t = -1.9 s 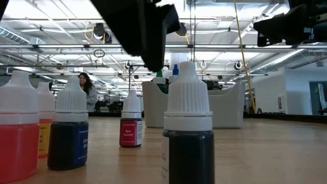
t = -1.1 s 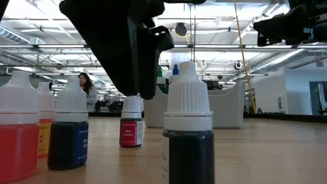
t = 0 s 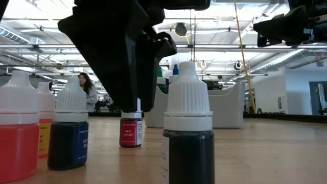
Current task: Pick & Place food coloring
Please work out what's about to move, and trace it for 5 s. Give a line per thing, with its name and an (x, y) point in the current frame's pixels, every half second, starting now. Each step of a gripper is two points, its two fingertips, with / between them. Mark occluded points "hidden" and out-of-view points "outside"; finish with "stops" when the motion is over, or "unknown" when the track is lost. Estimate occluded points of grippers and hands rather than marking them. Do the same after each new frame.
red-label food coloring bottle: (131, 120) (131, 120) (164, 33) hidden hidden hidden hidden hidden hidden hidden hidden
robot's left gripper: (146, 111)/(129, 111) (140, 111)/(134, 111) (177, 23)/(173, 20) (213, 45)/(212, 45) (212, 76)/(213, 76) (213, 70)/(213, 70) outside outside outside outside outside
robot's right gripper: (255, 27)/(255, 27) (255, 27)/(255, 27) (255, 27)/(255, 27) (255, 29)/(255, 29) (256, 32)/(256, 32) stops

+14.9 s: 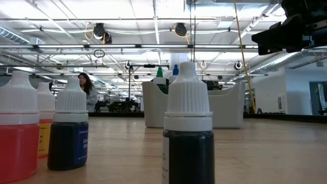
robot's left gripper: outside outside outside outside outside (56, 40)/(36, 27) (175, 9)/outside (206, 42)/(208, 39) (208, 61)/(210, 59) (204, 77)/(205, 76) (211, 82)/(211, 83)
robot's right gripper: (253, 38)/(253, 38) (253, 39)/(253, 39) (253, 39)/(253, 39) (253, 39)/(253, 39) (253, 39)/(253, 39) (253, 38)/(253, 38) (253, 36)/(253, 36) (253, 36)/(253, 36) (252, 27)/(252, 27) stops

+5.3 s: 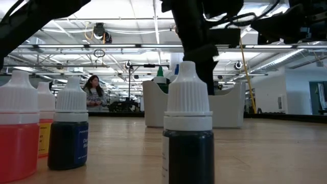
robot's left gripper: (213, 96)/(213, 97) (210, 98)/(210, 100) (206, 105)/(204, 107) (205, 113)/(204, 115) (207, 112)/(206, 114) (212, 76)/(210, 79) outside outside outside (86, 22)/(85, 21) (86, 33)/(84, 32)
robot's right gripper: (252, 25)/(252, 25) (252, 25)/(252, 25) (252, 25)/(252, 25) (252, 25)/(252, 25) (252, 25)/(252, 25) (252, 25)/(252, 25) (252, 25)/(252, 25) (252, 29)/(252, 29) (252, 28)/(252, 28) (246, 2)/(246, 2) outside

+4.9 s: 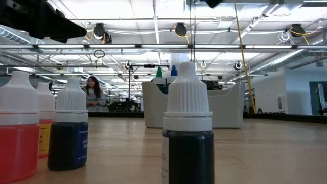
dark food coloring bottle with white cap: (188, 129) (188, 129) (188, 129) (188, 129) (188, 129) (188, 129) (192, 115) (197, 97) (202, 79) hidden hidden
robot's left gripper: (88, 31)/(86, 30) (84, 34)/(82, 33) (83, 36)/(81, 35) (82, 38)/(81, 37) (82, 41)/(80, 40) (82, 41)/(80, 40) (82, 41)/(80, 40) (81, 42)/(80, 41) (81, 44)/(79, 44) stops
robot's right gripper: outside outside outside (224, 99)/(151, 97) (207, 129)/(143, 121) (199, 123)/(148, 120) (175, 112)/(160, 112) (186, 1)/(182, 3) (198, 78)/(197, 79) (192, 96)/(191, 96) (191, 107)/(190, 107)

